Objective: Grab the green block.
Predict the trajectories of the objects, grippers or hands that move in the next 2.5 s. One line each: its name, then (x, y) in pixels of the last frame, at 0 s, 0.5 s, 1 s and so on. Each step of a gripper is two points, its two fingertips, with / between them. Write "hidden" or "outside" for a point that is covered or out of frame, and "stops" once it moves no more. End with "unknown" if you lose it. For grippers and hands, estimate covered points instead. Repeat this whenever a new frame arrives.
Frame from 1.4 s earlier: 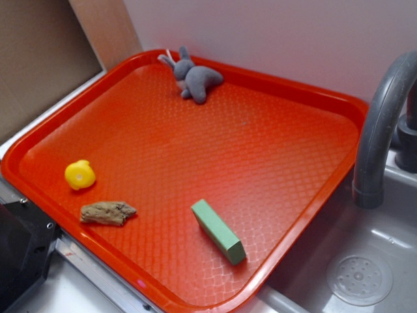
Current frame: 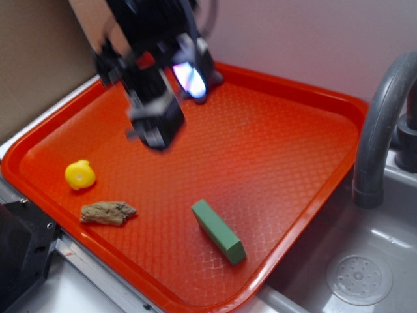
green block: (218, 232) (218, 232) (218, 232) (219, 232) (207, 231) (185, 136)
robot gripper: (172, 136)/(200, 98) (180, 190)/(224, 164) (182, 224)/(232, 210) (202, 242)/(247, 229) (199, 242)/(228, 233) (175, 151)/(194, 137)

